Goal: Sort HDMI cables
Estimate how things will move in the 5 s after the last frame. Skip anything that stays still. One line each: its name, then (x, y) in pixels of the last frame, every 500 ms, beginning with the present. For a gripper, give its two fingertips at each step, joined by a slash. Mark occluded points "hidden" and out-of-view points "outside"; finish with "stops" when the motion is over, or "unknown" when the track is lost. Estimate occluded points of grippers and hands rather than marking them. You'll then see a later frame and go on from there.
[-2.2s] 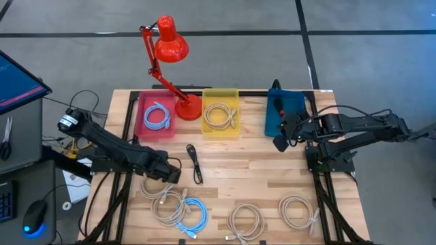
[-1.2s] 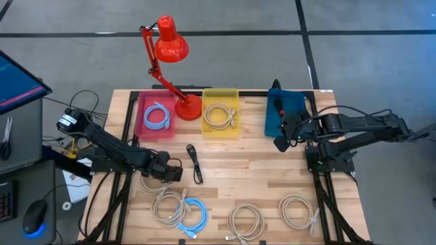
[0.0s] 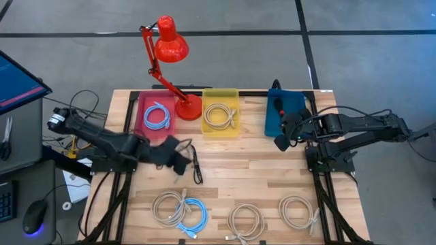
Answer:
coiled beige cable: (172, 159) (190, 135) (206, 119) (215, 108) (217, 106) (217, 108) (218, 110) (219, 111) stops
robot's left gripper: (191, 160)/(191, 160) (202, 132)/(203, 133) (217, 122)/(217, 122) (223, 109)/(224, 109) (227, 108)/(227, 108) (227, 114)/(227, 114) (226, 109)/(228, 112) (229, 106)/(230, 108) (211, 117)/(211, 117) (190, 127)/(190, 127) (173, 133)/(173, 134)
robot's right gripper: (279, 125)/(279, 125) (278, 125)/(278, 125) (279, 124)/(279, 124) (279, 123)/(279, 123) (279, 123)/(279, 123) (279, 123)/(279, 123) (279, 123)/(279, 123) (279, 123)/(279, 123) (275, 123)/(275, 123) (267, 130)/(267, 130) (260, 138)/(260, 138)

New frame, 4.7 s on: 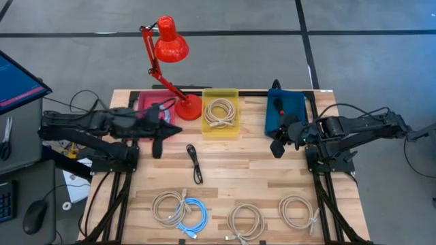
bundled black cable: (195, 164) (195, 164) (195, 164) (195, 164) (195, 164) (195, 164) (195, 164) (195, 164) (196, 164) (187, 165) (216, 145)
robot's left gripper: (181, 129)/(181, 130) (171, 136)/(171, 136) (164, 137)/(164, 137) (150, 133)/(150, 133) stops
robot's right gripper: (266, 133)/(266, 133) (252, 139)/(252, 139) (221, 146)/(221, 146) (205, 158)/(205, 158) (197, 169)/(197, 168) (195, 175)/(201, 171) (194, 175)/(202, 170) (195, 175)/(201, 171) (195, 181)/(200, 178) (197, 178)/(197, 178) (218, 158)/(218, 158)

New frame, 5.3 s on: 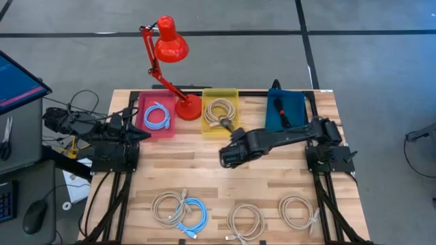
bundled black cable: (233, 133) (258, 118) (282, 114) (281, 112) (279, 112) (277, 115) stops
robot's right gripper: (245, 147)/(245, 147) (267, 135)/(267, 135) (287, 130)/(287, 130) (287, 119)/(287, 119) (286, 122)/(286, 122) (282, 123)/(284, 122) (276, 121)/(278, 120) (281, 138)/(282, 137) (300, 169)/(302, 167) (302, 182)/(303, 179) (301, 197)/(303, 195)

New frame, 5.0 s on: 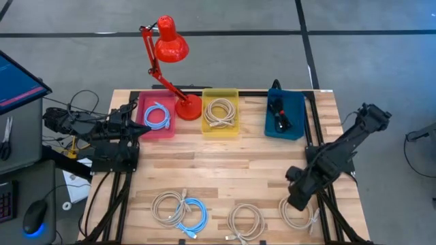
coiled beige cable: (298, 213) (297, 214) (296, 215) (296, 216) (286, 201) (269, 174) (244, 140) (224, 122) (219, 115) stops
robot's right gripper: (301, 197)/(303, 195) (300, 206)/(301, 203) (295, 209)/(299, 199) (294, 204)/(296, 199) (292, 194)/(292, 193) (276, 167)/(276, 166) (249, 129)/(250, 128) (225, 107)/(225, 106) (225, 107)/(226, 107) (226, 102)/(227, 101) (221, 109)/(226, 104)

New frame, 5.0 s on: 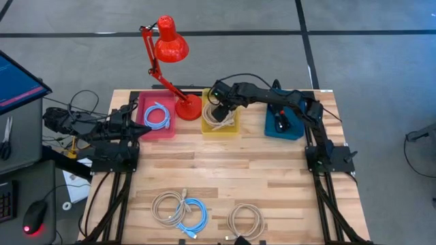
robot's right gripper: (221, 109)/(226, 104) (224, 123)/(226, 117) (236, 145)/(237, 140) (259, 162)/(261, 157) (254, 193)/(257, 189) (255, 208)/(261, 202) (255, 210)/(261, 204) (258, 213)/(264, 208) (254, 218)/(260, 214) (254, 217)/(258, 213) (250, 212)/(250, 211)

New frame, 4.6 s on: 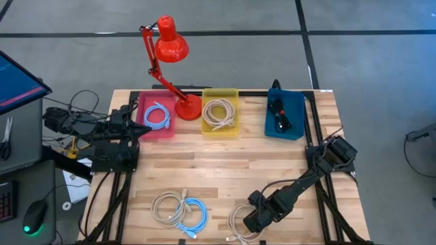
coiled beige cable: (245, 225) (239, 220) (226, 198) (219, 166) (216, 128) (214, 99) (217, 107) (219, 112) stops
robot's left gripper: (152, 129)/(152, 129) (152, 129)/(152, 129) (152, 129)/(152, 129) (152, 129)/(152, 129) (152, 129)/(152, 129) (152, 129)/(152, 129) (152, 129)/(152, 129) (152, 129)/(152, 129) (152, 129)/(152, 129) (152, 129)/(152, 129) (167, 141)/(167, 141)
robot's right gripper: (254, 217)/(257, 213) (248, 211)/(249, 210) (235, 190)/(236, 190) (221, 147)/(222, 146) (226, 110)/(227, 109) (226, 91)/(226, 90) (226, 103)/(227, 103) (230, 104)/(232, 103) (228, 104)/(231, 102) (231, 91)/(237, 87) (240, 94)/(243, 89)

